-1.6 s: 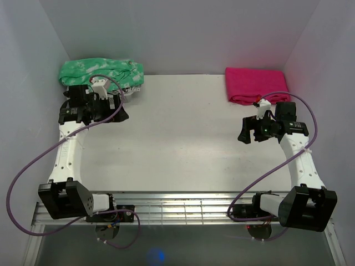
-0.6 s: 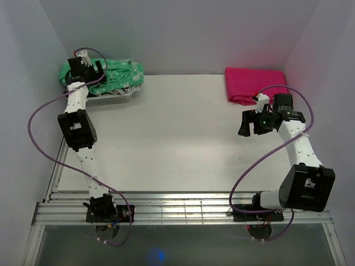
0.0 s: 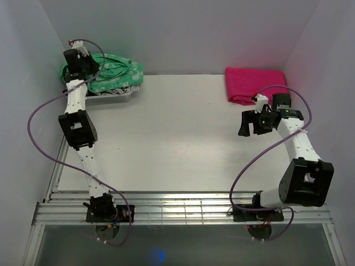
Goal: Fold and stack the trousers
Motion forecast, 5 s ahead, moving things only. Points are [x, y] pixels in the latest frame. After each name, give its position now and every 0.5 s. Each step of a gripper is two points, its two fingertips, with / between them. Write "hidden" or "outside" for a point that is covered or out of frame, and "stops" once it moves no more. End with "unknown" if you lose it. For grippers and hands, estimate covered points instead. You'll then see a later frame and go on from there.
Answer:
green tie-dye trousers: [103, 72] [111, 52] [125, 43] [163, 89] [181, 128] [190, 147] [190, 147] [190, 146] [186, 143] [184, 142] [183, 140]
robot's left gripper: [98, 65]/[98, 65] [86, 19]/[86, 19] outside [142, 6]/[142, 6] [199, 73]/[199, 73] [199, 131]/[207, 139] [139, 121]/[150, 129] [131, 154]/[141, 160] [137, 155]/[137, 155] [113, 136]/[113, 136] [106, 130]/[106, 130]
robot's right gripper: [239, 134]/[253, 131] [239, 128]/[254, 125] [240, 123]/[255, 119] [241, 122]/[256, 118] [244, 122]/[259, 119] [252, 129]/[267, 124] [235, 153]/[245, 143] [216, 169]/[223, 156] [226, 155]/[226, 155] [252, 152]/[252, 152] [260, 153]/[260, 153]

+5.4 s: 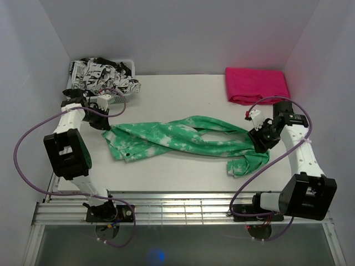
green tie-dye trousers: [183, 141] [183, 141] [183, 141] [183, 141] [182, 138] [185, 135] [179, 127] [178, 120] stops
robot's left gripper: [110, 128]/[110, 128] [110, 129]/[110, 129] [110, 129]/[110, 129] [110, 129]/[110, 129] [99, 128]/[99, 128] [92, 128]/[92, 128] [89, 111]/[89, 111] [101, 99]/[106, 99] [93, 120]/[102, 124] [102, 138]/[110, 142] [87, 140]/[95, 139]
robot's right gripper: [256, 151]/[263, 146] [253, 165]/[259, 161] [248, 164]/[254, 161] [252, 165]/[254, 165] [269, 149]/[269, 149] [296, 137]/[296, 137] [296, 118]/[296, 118] [270, 97]/[275, 93] [286, 136]/[299, 129] [262, 170]/[271, 166] [262, 176]/[263, 176]

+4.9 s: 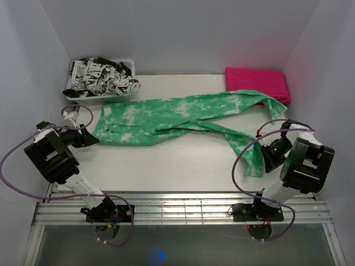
green tie-dye trousers: [180, 119] [180, 119] [180, 119] [180, 119] [180, 119] [182, 120] [188, 121] [189, 122] [188, 138] [188, 142] [188, 142]
robot's left gripper: [92, 140]/[99, 140] [91, 136]/[97, 136] [83, 133]/[90, 133] [83, 134]/[89, 134] [82, 136]/[87, 136] [81, 137]/[87, 137] [93, 136]/[98, 137] [98, 134]/[98, 134] [87, 124]/[87, 124] [100, 123]/[104, 121] [95, 124]/[101, 127]
robot's right gripper: [267, 172]/[267, 172] [277, 161]/[278, 160] [254, 173]/[266, 171] [257, 169]/[263, 169] [253, 169]/[253, 170] [274, 158]/[274, 158] [293, 150]/[293, 150] [299, 147]/[299, 147] [304, 142]/[304, 142] [288, 144]/[295, 139] [283, 178]/[286, 167]

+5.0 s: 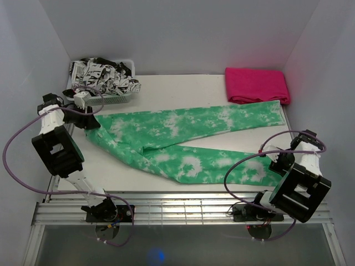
green tie-dye trousers: [188, 142] [188, 143] [187, 145] [187, 145] [186, 144] [186, 144] [186, 141] [186, 130] [185, 122] stops
robot's left gripper: [95, 123]/[101, 125] [100, 136]/[104, 143] [91, 128]/[97, 136] [90, 134]/[96, 143] [94, 145]/[98, 155] [99, 151]/[101, 158] [97, 148]/[97, 148] [96, 126]/[96, 126] [105, 107]/[105, 107] [90, 106]/[96, 108] [89, 125]/[96, 123]
robot's right gripper: [284, 177]/[287, 166] [280, 180]/[281, 169] [289, 183]/[290, 172] [292, 188]/[295, 179] [298, 180]/[298, 180] [297, 176]/[297, 176] [302, 167]/[302, 167] [303, 144]/[303, 144] [286, 115]/[286, 115] [282, 122]/[282, 122] [283, 120]/[283, 120]

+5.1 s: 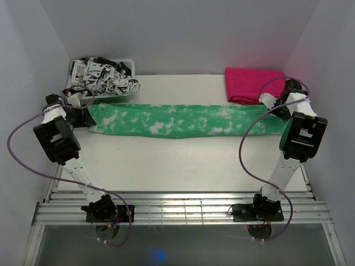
green tie-dye trousers: [185, 120] [185, 120] [185, 120] [185, 120] [186, 121] [186, 121] [186, 121] [185, 124] [184, 130] [181, 142] [180, 146]
robot's left gripper: [89, 125]/[96, 123] [89, 129]/[96, 127] [89, 130]/[97, 127] [90, 130]/[98, 127] [91, 131]/[98, 128] [90, 130]/[96, 127] [91, 133]/[97, 130] [87, 115]/[87, 115] [69, 137]/[69, 137] [60, 161]/[73, 158] [95, 131]/[101, 130]
robot's right gripper: [283, 120]/[283, 120] [279, 121]/[287, 112] [287, 134]/[298, 132] [279, 132]/[289, 133] [279, 132]/[288, 132] [283, 131]/[283, 131] [283, 130]/[283, 130] [294, 114]/[294, 114] [302, 139]/[302, 139] [291, 156]/[305, 150] [261, 121]/[269, 118]

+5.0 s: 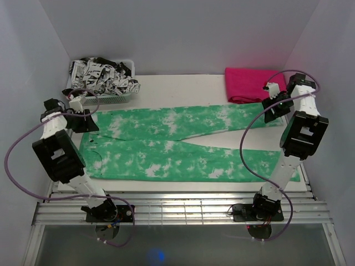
robot's left gripper: [91, 130]/[98, 129] [99, 127]/[104, 125] [99, 125]/[107, 123] [100, 138]/[108, 137] [96, 144]/[107, 145] [78, 134]/[87, 141] [85, 152]/[93, 160] [83, 152]/[91, 160] [73, 161]/[82, 169] stops
robot's right gripper: [266, 122]/[274, 118] [253, 125]/[259, 122] [254, 129]/[260, 126] [255, 139]/[262, 136] [257, 149]/[263, 145] [277, 166]/[280, 158] [289, 184]/[290, 179] [295, 188]/[296, 183] [294, 187]/[295, 185] [293, 185]/[297, 177] [287, 192]/[290, 183]

